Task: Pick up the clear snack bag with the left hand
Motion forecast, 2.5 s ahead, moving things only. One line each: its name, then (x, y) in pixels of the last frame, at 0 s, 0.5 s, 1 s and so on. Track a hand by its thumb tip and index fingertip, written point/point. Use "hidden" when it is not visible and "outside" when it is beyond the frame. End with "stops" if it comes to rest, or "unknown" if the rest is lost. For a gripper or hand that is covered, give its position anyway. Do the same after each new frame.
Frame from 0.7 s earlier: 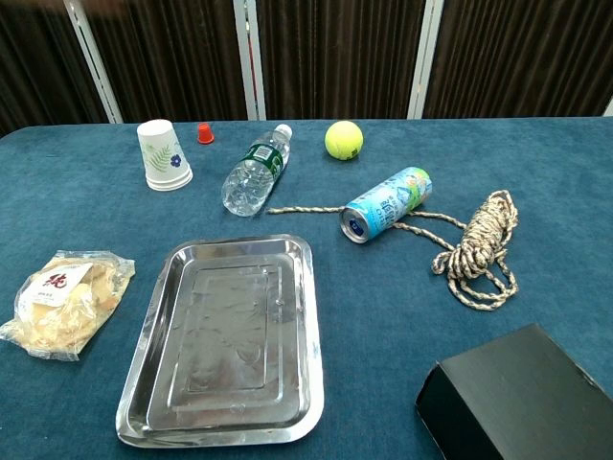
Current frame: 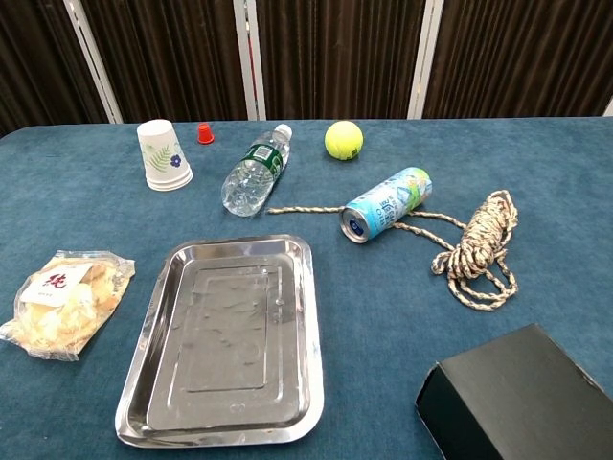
clear snack bag: (67, 304) (67, 304) (68, 298) (29, 259) (111, 233) (205, 326)
left robot hand: outside (0, 307)/(33, 224) (46, 324)/(70, 264) (13, 279)/(21, 219) (98, 254)/(104, 192) (129, 275)/(173, 149)

